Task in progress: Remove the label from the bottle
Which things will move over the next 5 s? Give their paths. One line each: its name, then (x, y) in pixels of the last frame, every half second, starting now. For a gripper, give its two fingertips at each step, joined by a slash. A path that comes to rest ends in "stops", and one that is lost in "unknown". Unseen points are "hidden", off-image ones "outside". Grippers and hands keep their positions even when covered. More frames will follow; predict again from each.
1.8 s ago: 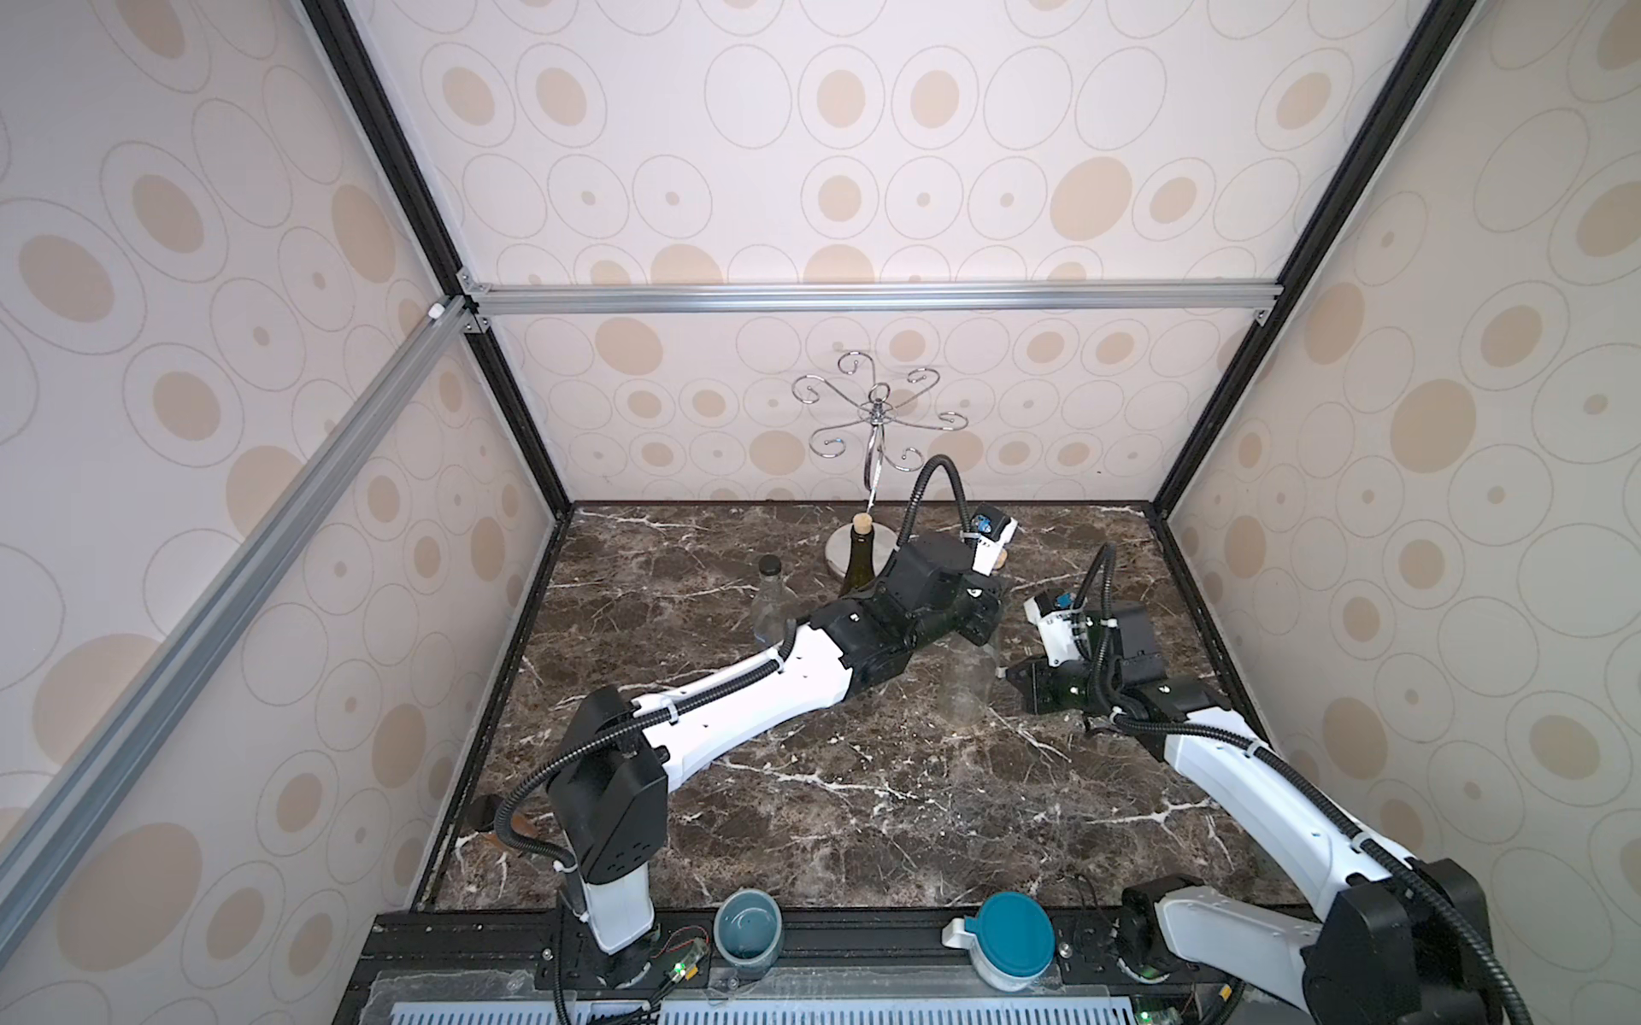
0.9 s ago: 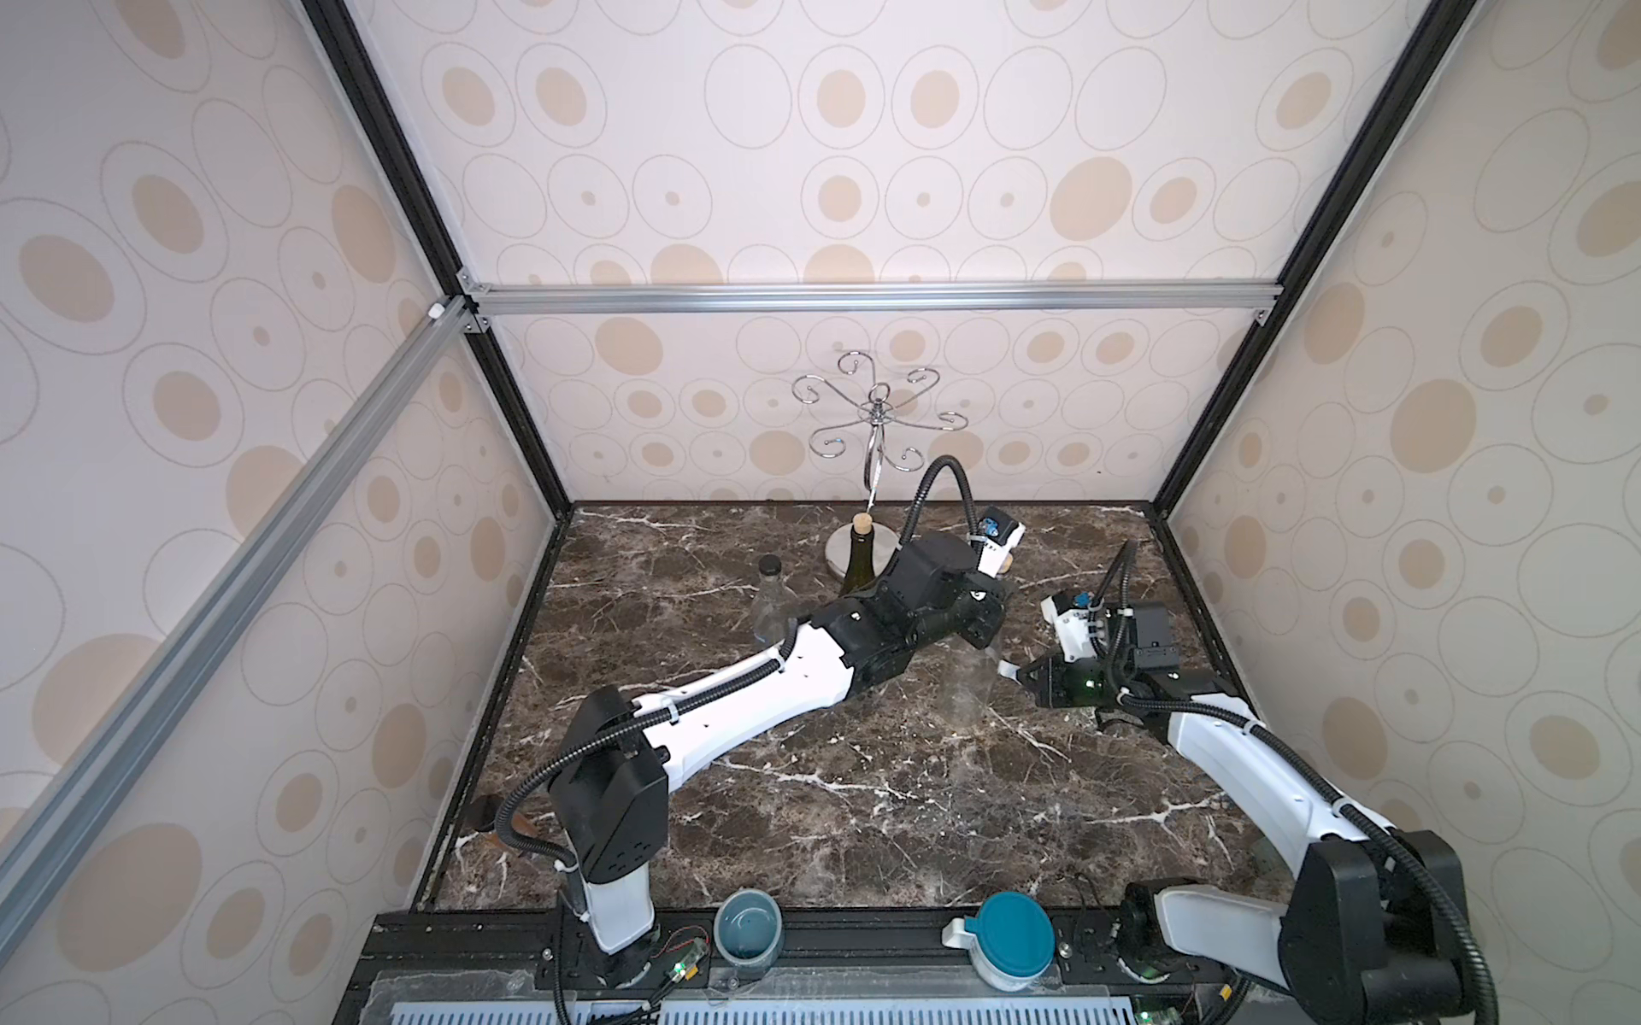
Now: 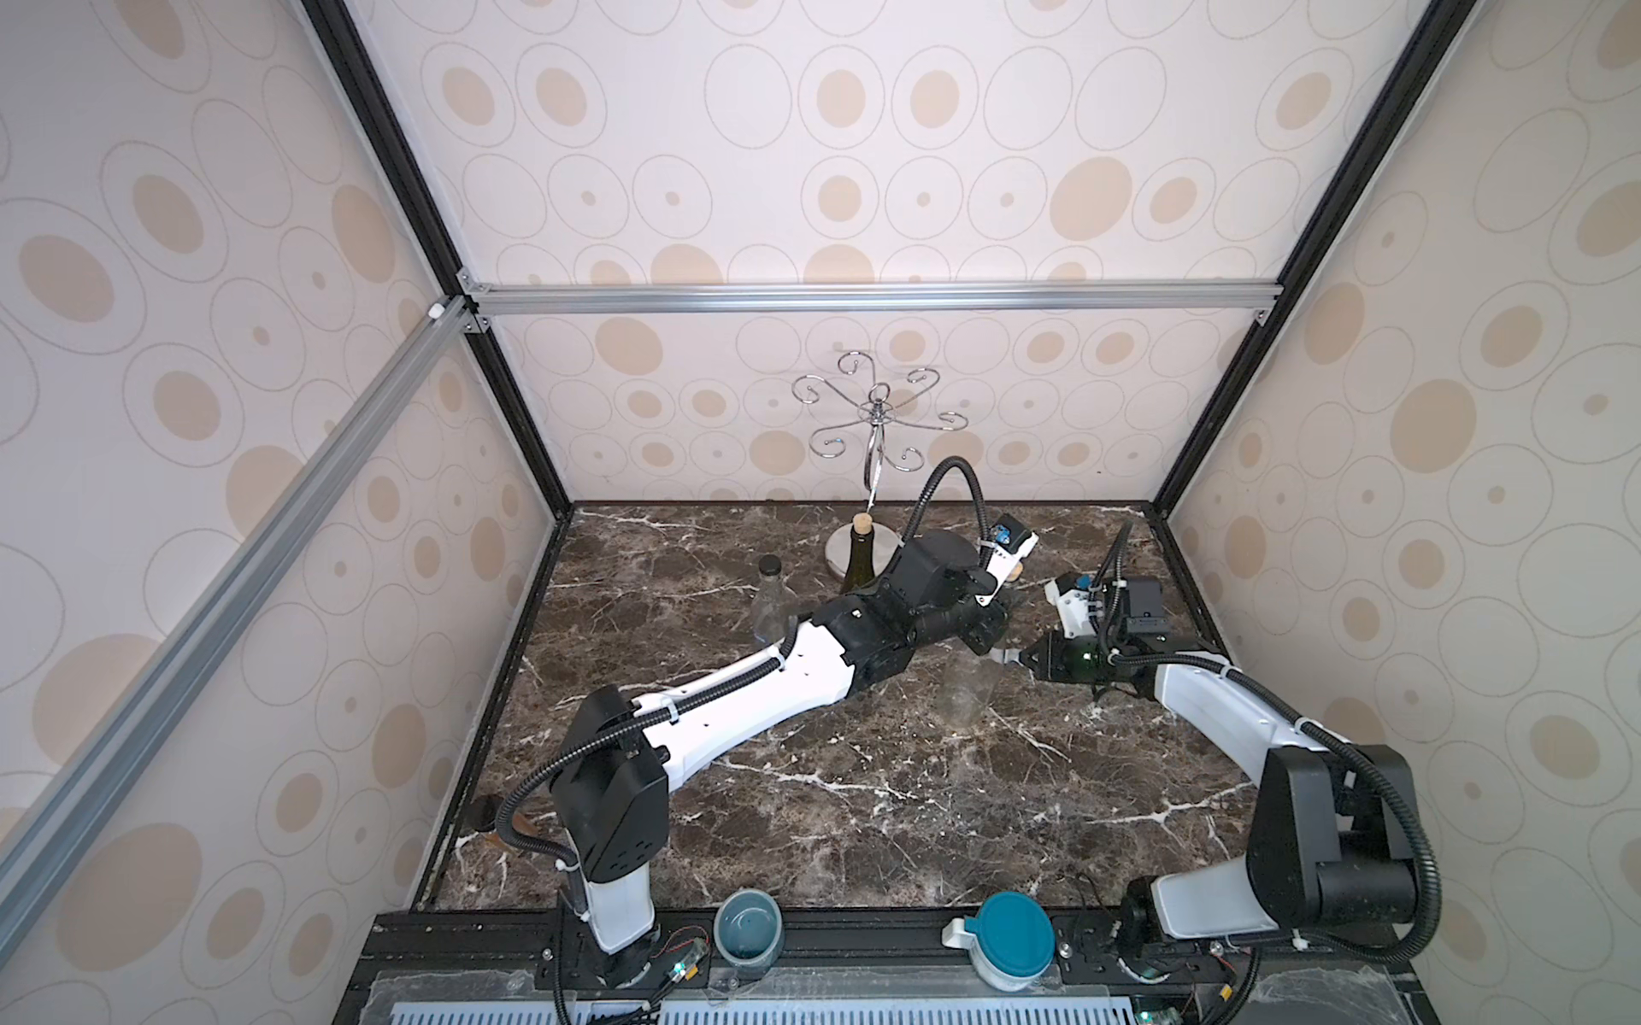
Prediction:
clear glass bottle with cork: (980, 661) (980, 661) (980, 661) (980, 661) (980, 661) (980, 661) (980, 661) (981, 657) (987, 639) (997, 600) (990, 579)
blue label strip: (1005, 656) (1034, 690) (1062, 723) (1072, 743) (1062, 743) (1059, 743) (1066, 743) stops
robot's left gripper: (1008, 587)/(1024, 599) (1010, 588)/(1025, 600) (1010, 588)/(1025, 600) (1010, 588)/(1025, 600) (1010, 588)/(1025, 600) (1010, 588)/(1025, 600) (1010, 588)/(1025, 600) (1010, 587)/(1025, 599) (1013, 570)/(1028, 581) (1033, 525)/(1049, 535) (1017, 494)/(1033, 502)
robot's right gripper: (1022, 656)/(1022, 656) (1033, 648)/(1033, 648) (1085, 716)/(1085, 716) (1080, 747)/(1080, 747) (1064, 742)/(1067, 743) (1053, 739)/(1063, 742) (1048, 743)/(1072, 750) (1056, 745)/(1090, 757) (1057, 708)/(1118, 732) (1069, 702)/(1130, 728) (1070, 701)/(1131, 726)

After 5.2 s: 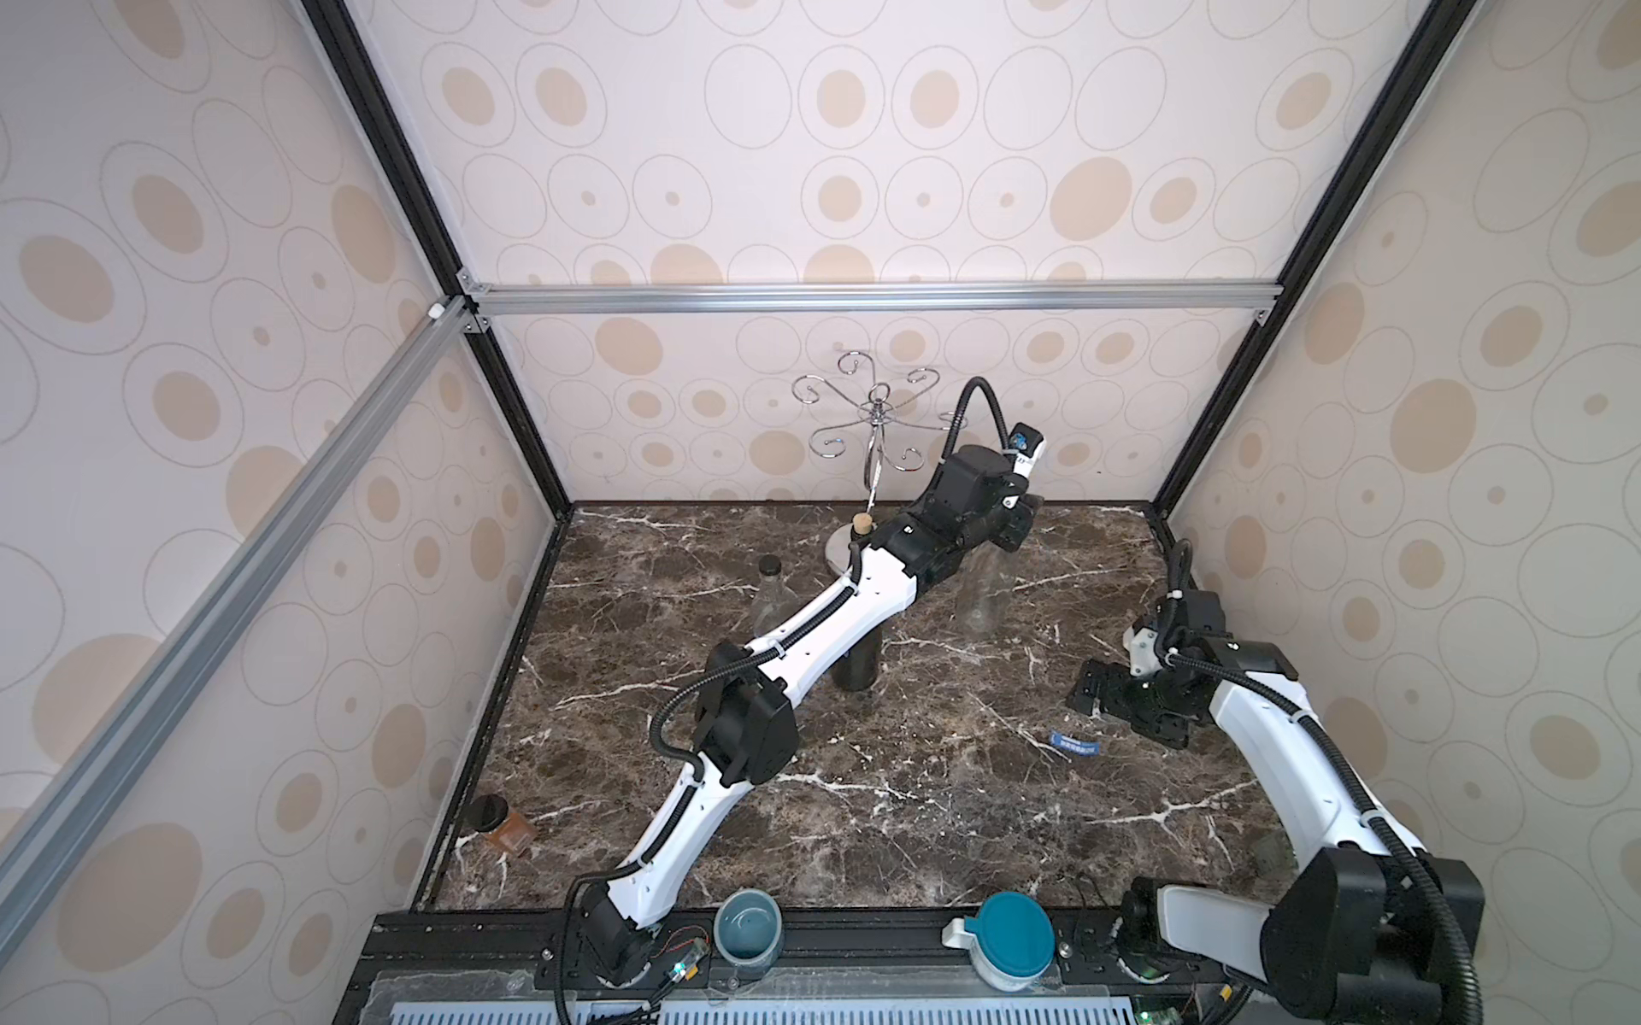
blue label strip: hidden hidden (841, 646) (841, 646) (841, 646) (840, 645) (839, 644) (850, 648) (874, 657) stops
robot's left gripper: (1010, 487)/(1036, 500) (996, 472)/(1055, 502) (974, 407)/(1046, 435) (867, 485)/(940, 514) (818, 515)/(880, 539) (847, 529)/(887, 547) (856, 533)/(872, 540) (850, 538)/(868, 540) (882, 547)/(902, 548) (870, 547)/(941, 548) (844, 531)/(906, 561)
robot's right gripper: (1069, 701)/(1131, 725) (1067, 697)/(1128, 720) (1068, 663)/(1123, 681) (1026, 634)/(1080, 636) (1006, 624)/(1060, 626) stops

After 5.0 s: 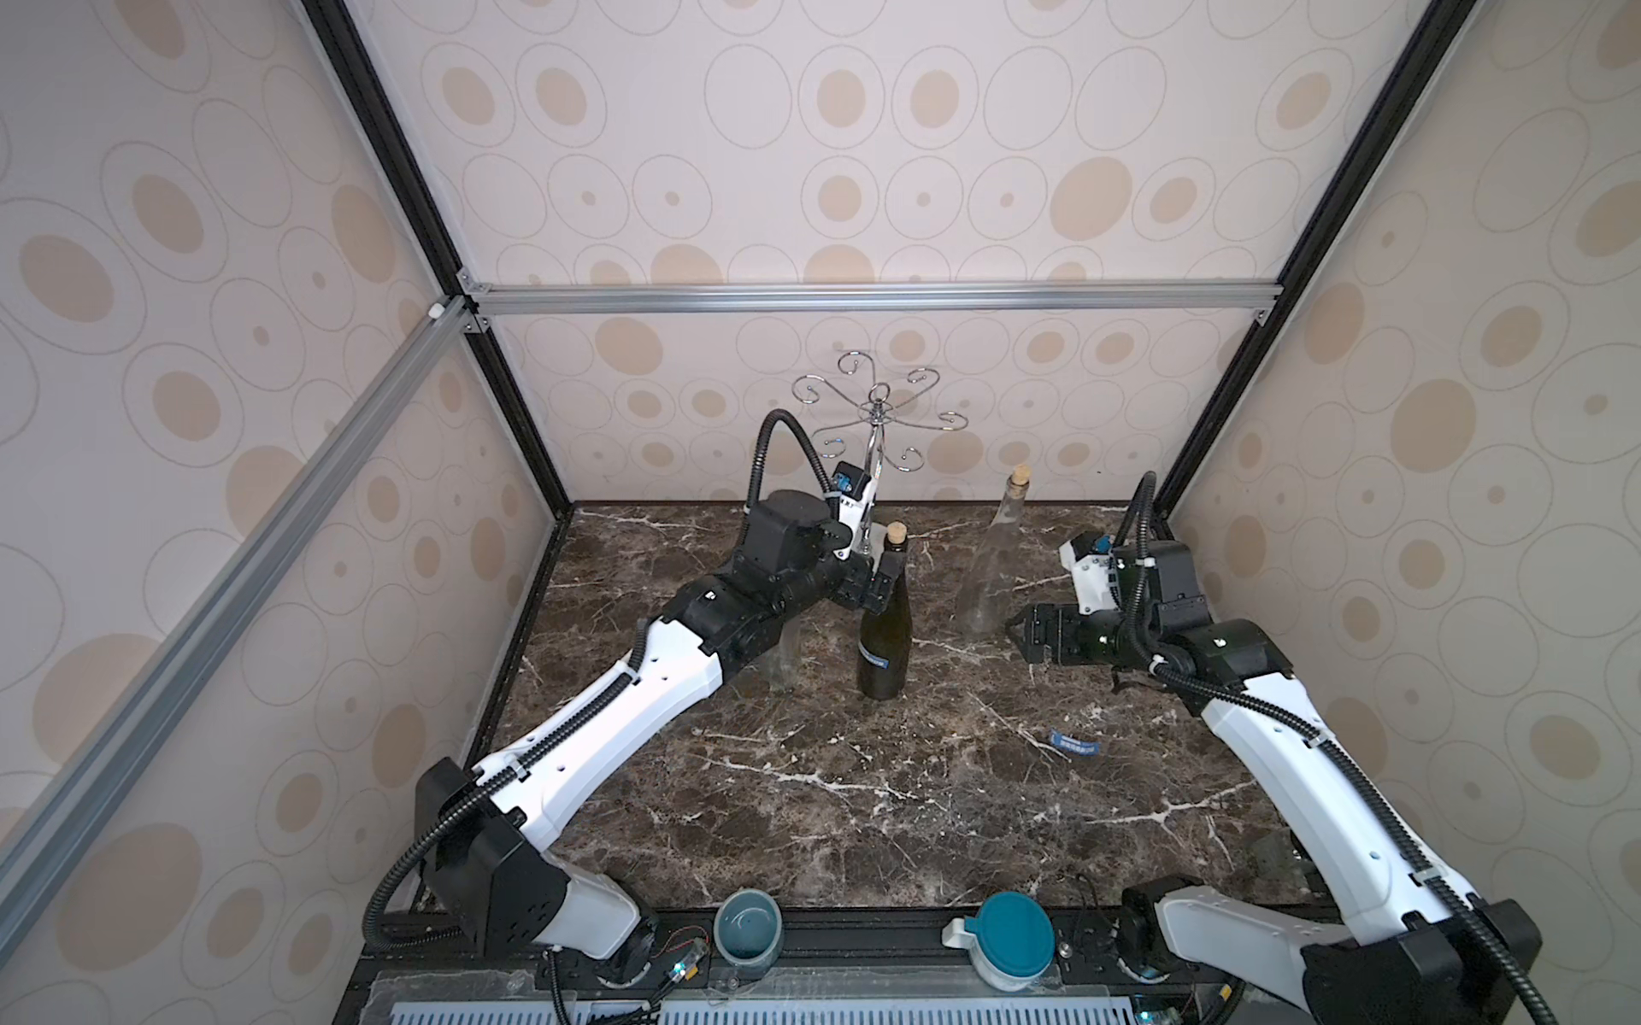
robot's left gripper: (844, 530)/(908, 558) (879, 541)/(919, 580) (893, 543)/(917, 568) (900, 547)/(911, 559) (883, 535)/(897, 545) (889, 543)/(908, 548) (885, 553)/(905, 554) (876, 541)/(939, 545) (842, 511)/(907, 540) (891, 553)/(927, 591) (903, 552)/(926, 578)

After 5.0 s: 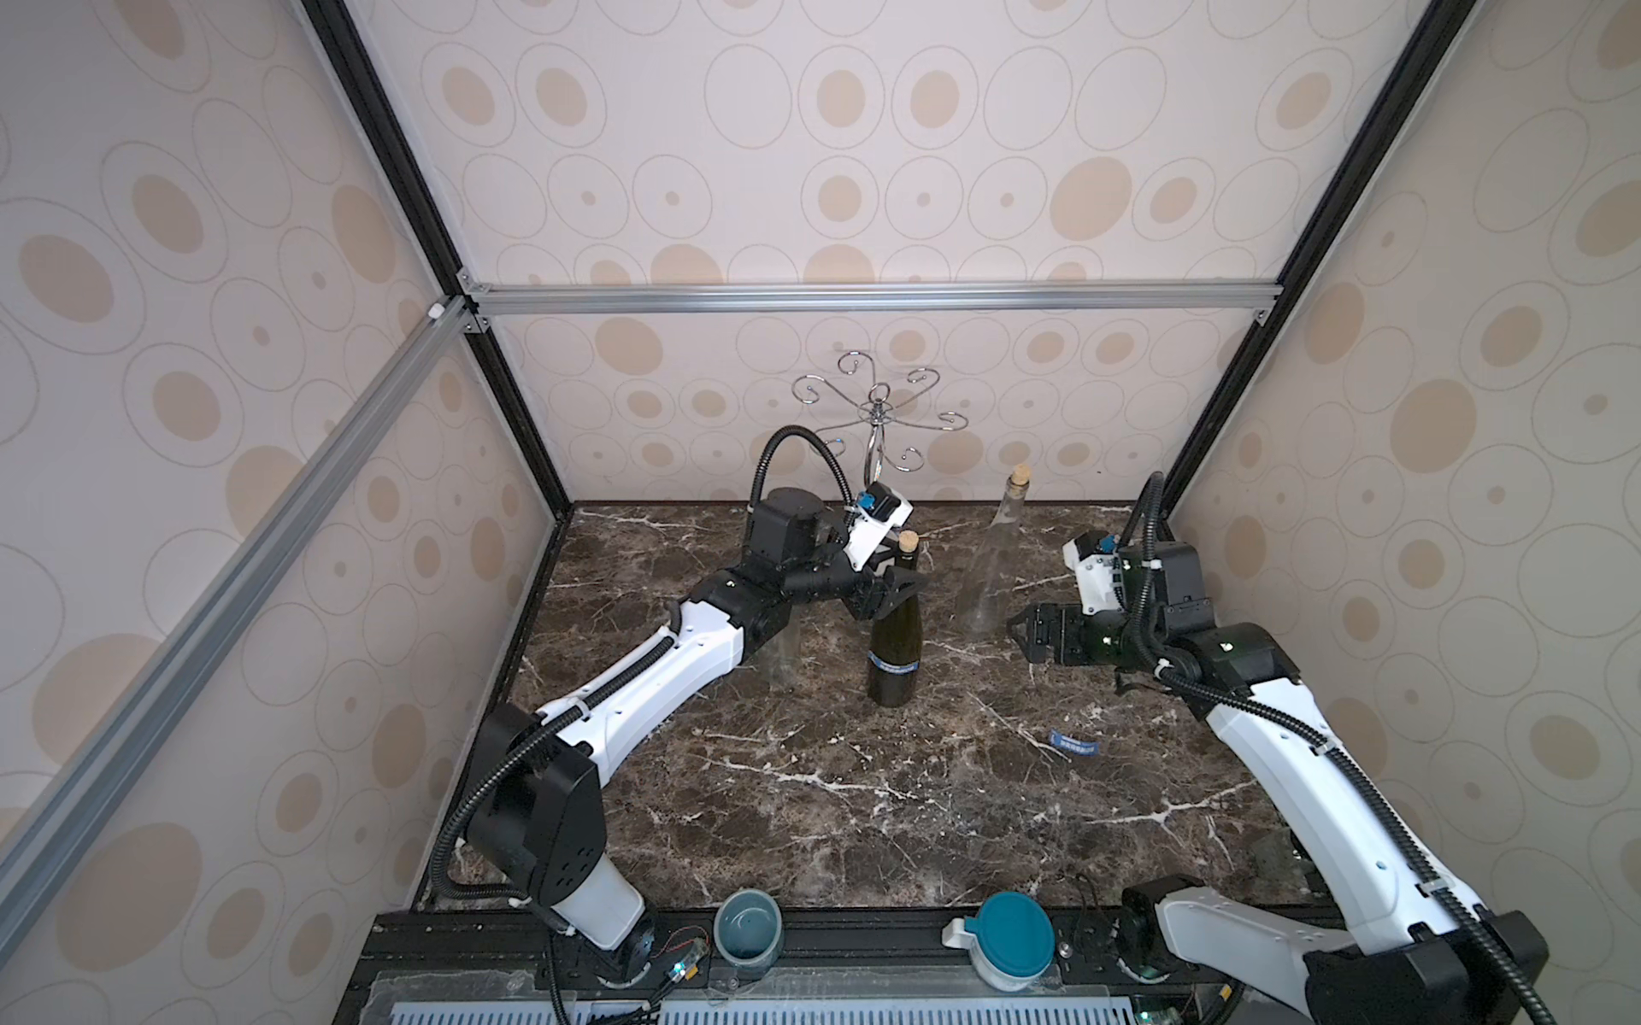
robot's left gripper: (903, 552)/(926, 578) (907, 553)/(918, 564) (887, 541)/(903, 549) (894, 549)/(913, 553) (887, 554)/(906, 557) (880, 547)/(919, 551) (855, 533)/(922, 557) (882, 556)/(920, 591) (892, 549)/(912, 569) (894, 545)/(905, 555) (887, 547)/(903, 554)
robot's right gripper: (1011, 626)/(1068, 625) (1012, 626)/(1069, 626) (1010, 627)/(1065, 626) (1010, 627)/(1065, 626) (1011, 626)/(1067, 626) (1011, 629)/(1067, 629) (1012, 630)/(1068, 629) (1010, 630)/(1062, 631) (1009, 631)/(1061, 632) (999, 634)/(1048, 632) (938, 653)/(980, 643)

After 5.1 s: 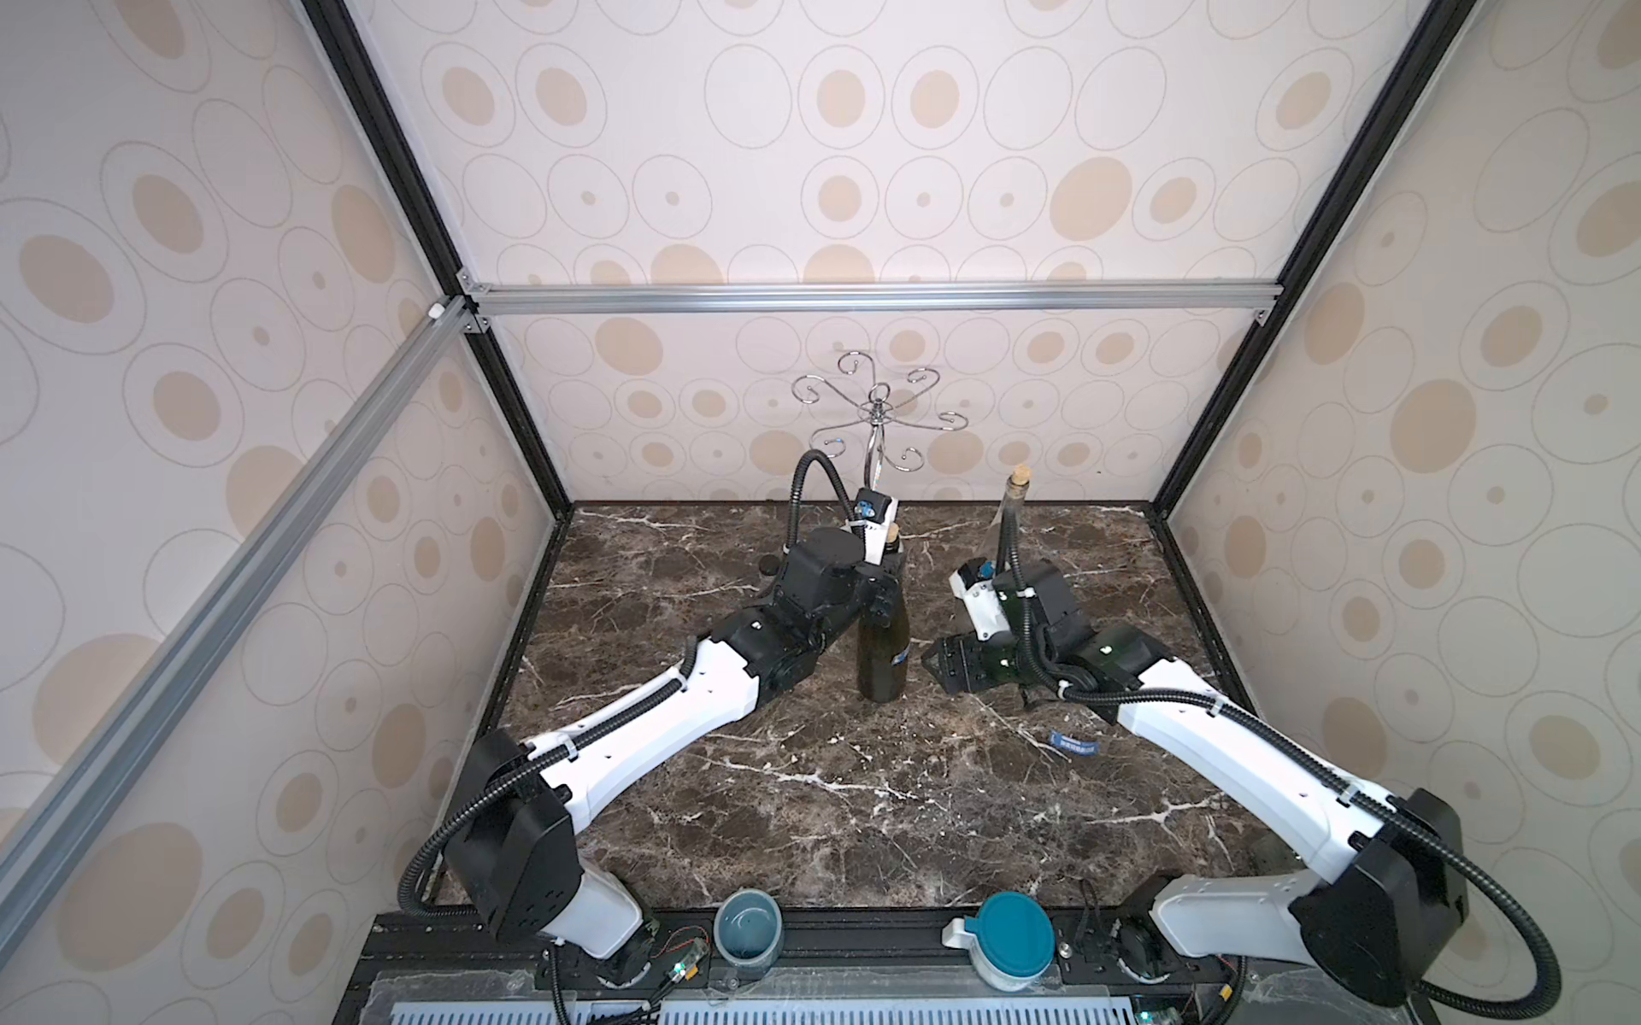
robot's right gripper: (926, 659)/(968, 648) (895, 665)/(933, 657) (893, 666)/(927, 659) (903, 667)/(933, 661) (914, 665)/(945, 659) (908, 662)/(932, 656) (904, 668)/(919, 664) stops

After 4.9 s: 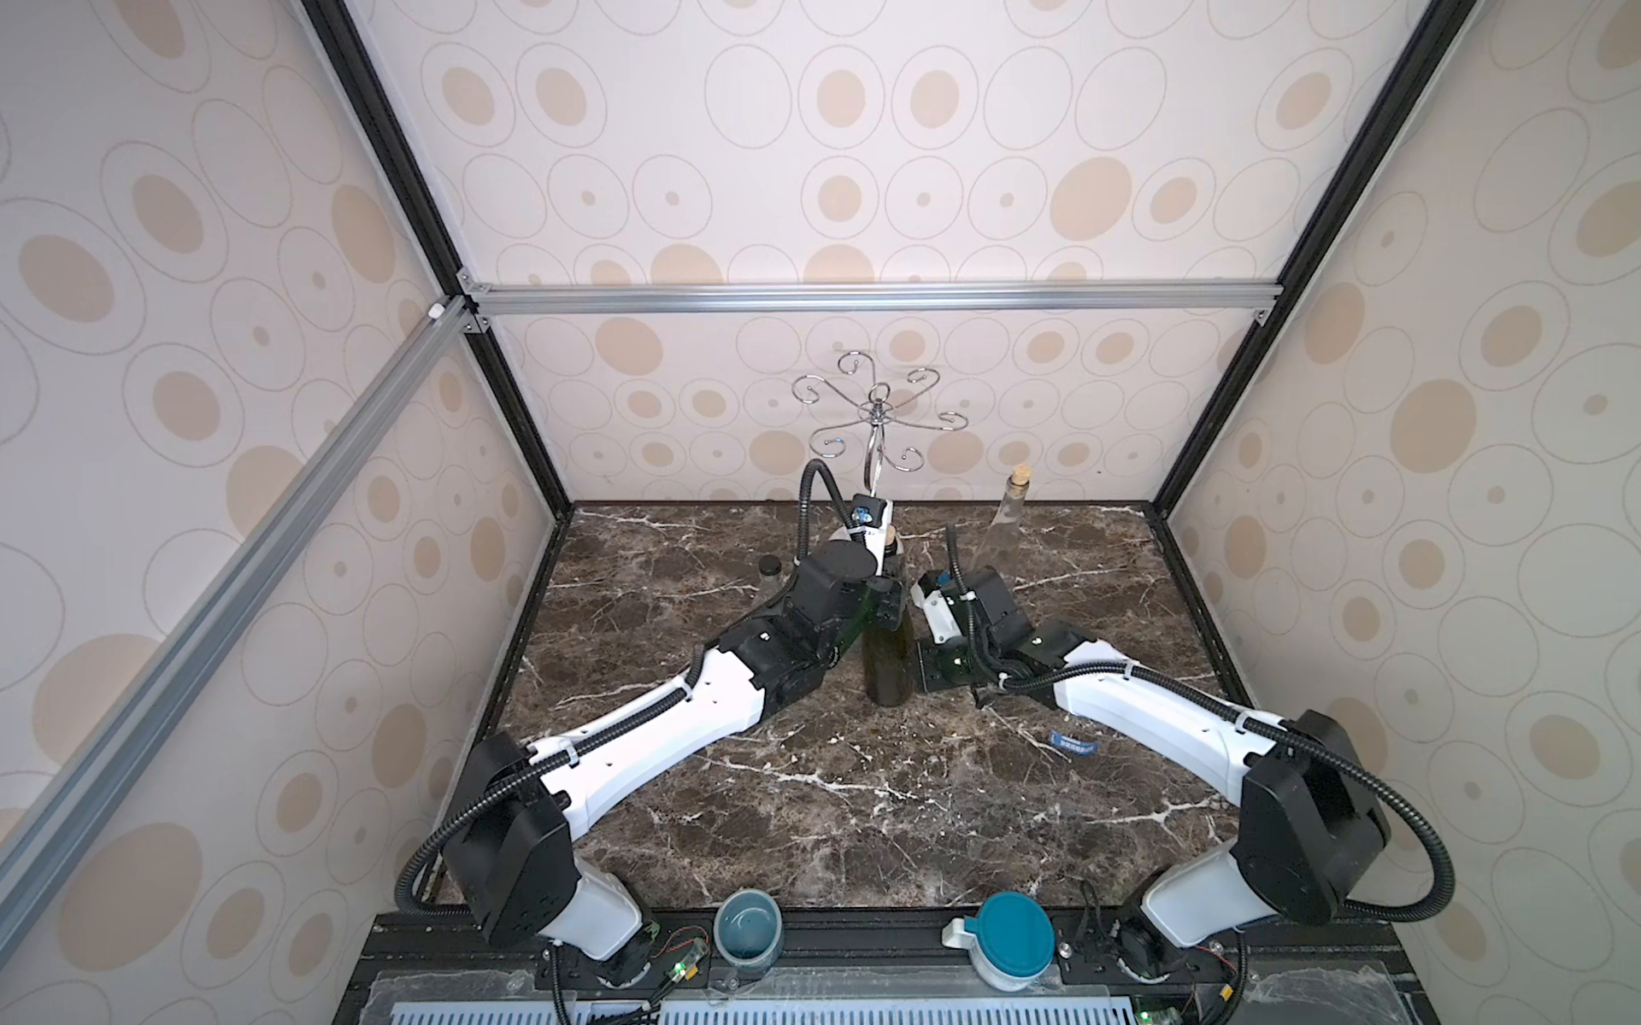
dark green wine bottle: (887, 630) (888, 630) (890, 630) (891, 631) (894, 633) (895, 633) (897, 635) (903, 637) (911, 643) stops
blue label strip: (913, 659) (915, 659) (918, 659) (923, 658) (928, 656) (931, 656) (934, 656) (940, 656) (947, 659) (954, 661) (966, 652)
robot's left gripper: (887, 556)/(904, 559) (887, 556)/(904, 559) (888, 556)/(905, 560) (893, 557)/(910, 561) (903, 560)/(920, 566) (909, 562)/(925, 569) (911, 563)/(927, 571) (916, 566)/(931, 574) (929, 574)/(943, 584) stops
robot's right gripper: (907, 664)/(907, 664) (916, 659)/(916, 659) (918, 662)/(918, 662) (927, 668)/(927, 668) (935, 668)/(935, 668) (941, 665)/(941, 665) (945, 663)/(945, 663) (952, 661)/(952, 661) (960, 657)/(960, 657) (972, 664)/(972, 664) (978, 664)/(978, 664)

